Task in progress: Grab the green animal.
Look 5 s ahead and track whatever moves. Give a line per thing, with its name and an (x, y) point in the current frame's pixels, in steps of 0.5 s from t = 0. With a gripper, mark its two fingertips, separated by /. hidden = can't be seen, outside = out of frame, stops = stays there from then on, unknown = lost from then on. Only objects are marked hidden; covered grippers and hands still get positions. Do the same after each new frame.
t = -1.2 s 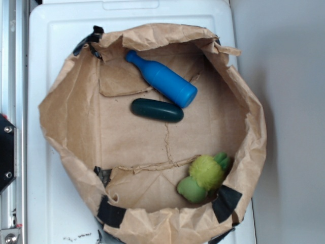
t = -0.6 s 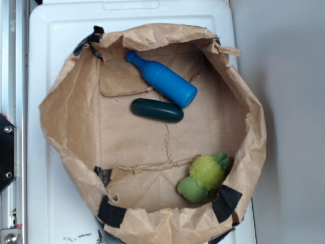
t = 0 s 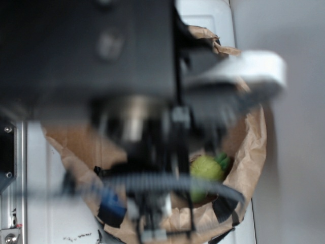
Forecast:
brown paper bag: (154, 134) (154, 134) (154, 134) (154, 134) (154, 134) (156, 133) (154, 134) (157, 133) (158, 132) (163, 135) (165, 136)
black robot gripper: (151, 201)/(155, 142) (147, 172)/(154, 114) (145, 169)/(152, 112) (152, 175)/(155, 118) (160, 180)/(158, 125) (183, 196)/(182, 141) (183, 193)/(180, 135) (191, 201)/(188, 146) (201, 211)/(199, 164) (214, 207)/(210, 163) (223, 197)/(218, 160)

